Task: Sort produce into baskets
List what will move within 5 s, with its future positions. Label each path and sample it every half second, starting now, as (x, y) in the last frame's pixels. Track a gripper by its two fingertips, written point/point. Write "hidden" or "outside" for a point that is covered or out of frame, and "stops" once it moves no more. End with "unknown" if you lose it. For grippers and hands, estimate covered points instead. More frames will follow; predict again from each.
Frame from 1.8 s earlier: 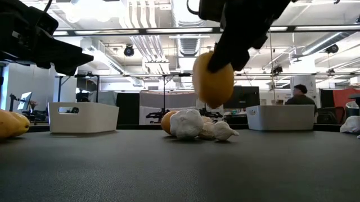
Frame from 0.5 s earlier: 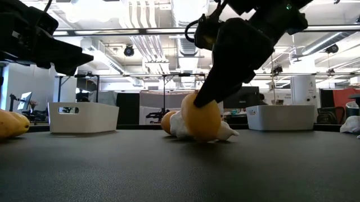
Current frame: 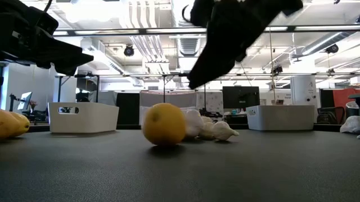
small round garlic bulb: (359, 136) (359, 136) (359, 136) (320, 136) (272, 135) (223, 134) (218, 132) stops
large garlic bulb with brown root: (353, 125) (353, 125) (353, 125) (353, 125) (353, 125) (353, 125) (353, 125) (353, 125) (353, 125) (353, 125) (331, 123)
right gripper: (191, 88)/(188, 77) (323, 104)/(343, 108) (354, 129)/(357, 128) (319, 133)/(320, 132) (268, 133)/(271, 131) (216, 132)/(221, 130) (220, 116)/(225, 114) (288, 91)/(291, 88) (346, 120)/(349, 116) (357, 127)/(359, 124) (340, 129)/(340, 125)

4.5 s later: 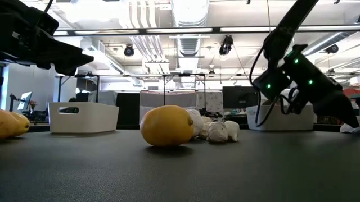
large garlic bulb with brown root: (353, 125) (331, 123) (310, 121) (289, 120) (258, 123) (227, 127) (202, 130) stops
right gripper: (357, 127)/(359, 124) (340, 129)/(340, 125) (322, 130)/(321, 126) (305, 132)/(301, 127) (297, 122)/(295, 118) (289, 113)/(289, 108) (293, 109)/(295, 105) (349, 128)/(349, 125) (359, 132)/(359, 129) (359, 132)/(359, 129) (325, 119)/(324, 114)

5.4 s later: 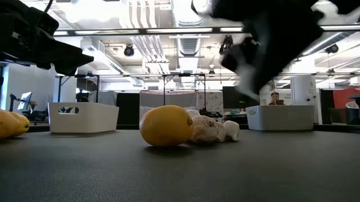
garlic bulb with short stem: (249, 82) (205, 104) (208, 129) (221, 136) stops
large garlic bulb with long neck: hidden hidden hidden hidden hidden hidden hidden (301, 40) (237, 46) (199, 77) (178, 96)
right gripper: (255, 94)/(253, 84) (199, 116)/(206, 110) (207, 102)/(208, 97) outside outside outside outside (296, 38)/(292, 29) (231, 40)/(233, 34) (190, 69)/(196, 67) (168, 88)/(178, 87)

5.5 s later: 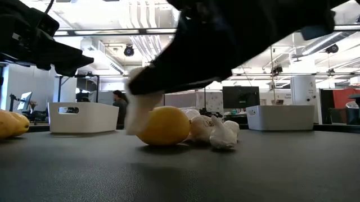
large garlic bulb with long neck: (143, 100) (136, 134) (134, 136) (134, 136) (134, 136) (134, 136) (134, 136) (134, 136) (134, 136) hidden hidden
left gripper: (94, 59)/(92, 60) (80, 12)/(93, 26) (64, 0)/(86, 2) (104, 2)/(115, 22) (117, 44)/(127, 71) (99, 97)/(104, 118) (110, 161)/(100, 143) (86, 160)/(90, 154) (155, 111)/(126, 127) outside outside
right gripper: (129, 90)/(145, 89) (140, 76)/(163, 69) (205, 8)/(199, 3) (194, 30)/(199, 27) (215, 55)/(220, 55) (219, 67)/(219, 61) (231, 81)/(233, 70) (246, 90)/(244, 77) (272, 108)/(265, 93) (276, 109)/(268, 94) (278, 110)/(270, 94)

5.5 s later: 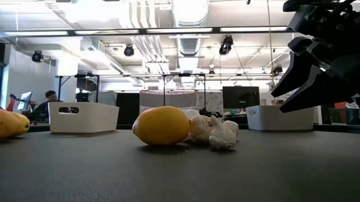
yellow lemon: (162, 126) (162, 126) (162, 126) (162, 126) (162, 126) (148, 123) (131, 125) stops
left gripper: outside outside outside (36, 29)/(12, 10) (181, 80)/(159, 80) (224, 128)/(204, 125) (235, 152)/(218, 145) (242, 151)/(228, 146) outside outside outside
right gripper: (280, 110)/(272, 95) (279, 109)/(271, 94) (279, 112)/(269, 96) (279, 119)/(266, 101) (282, 111)/(266, 94) (283, 107)/(267, 92) (282, 107)/(267, 92) (282, 108)/(268, 93) (283, 109)/(269, 95) stops

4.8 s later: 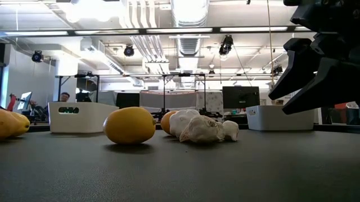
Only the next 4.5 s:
large garlic bulb with brown root: (200, 130) (200, 130) (200, 130) (200, 130) (199, 129) (195, 128) (170, 79) hidden hidden hidden
left gripper: outside outside (115, 18)/(101, 32) (229, 76)/(211, 83) (214, 110)/(205, 109) (202, 146)/(195, 140) (179, 89)/(172, 88) outside outside outside
right gripper: (283, 112)/(269, 98) (283, 112)/(269, 98) (283, 112)/(269, 98) (290, 117)/(273, 103) (288, 123)/(273, 108) (265, 123)/(258, 108) (273, 128)/(263, 112) (277, 132)/(266, 116) (271, 129)/(261, 113) (264, 125)/(256, 111)

